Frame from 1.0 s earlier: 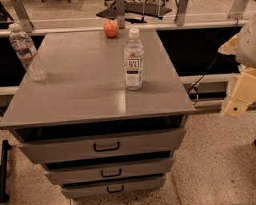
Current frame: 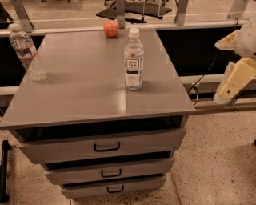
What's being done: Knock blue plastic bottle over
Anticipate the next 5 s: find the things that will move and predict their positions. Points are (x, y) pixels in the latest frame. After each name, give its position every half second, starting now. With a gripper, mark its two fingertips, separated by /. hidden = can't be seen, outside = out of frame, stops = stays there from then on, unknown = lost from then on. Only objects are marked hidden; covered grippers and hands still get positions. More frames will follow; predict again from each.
clear tea bottle with white label: (134, 62) (134, 62) (134, 62) (134, 62) (134, 62) (131, 59) (127, 54) (124, 52) (125, 59) (123, 66) (120, 71)
robot gripper with yellow fingers: (217, 100)/(215, 45) (194, 91)/(197, 46) (167, 88)/(175, 48) (149, 85)/(157, 49) (132, 79)/(140, 51) (125, 73)/(132, 54) (122, 68)/(127, 52) (122, 67)/(124, 51) (125, 73)/(127, 58) (124, 79)/(125, 64) (122, 83)/(123, 67)

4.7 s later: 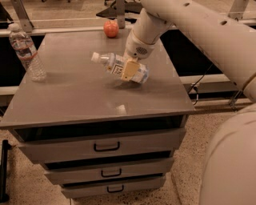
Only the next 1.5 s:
clear tea bottle with white label: (122, 68) (119, 72) (115, 74) (110, 76)
robot gripper with yellow fingers: (124, 80)/(125, 65) (121, 84)/(122, 68) (125, 85)/(124, 61) (133, 83)/(129, 49)

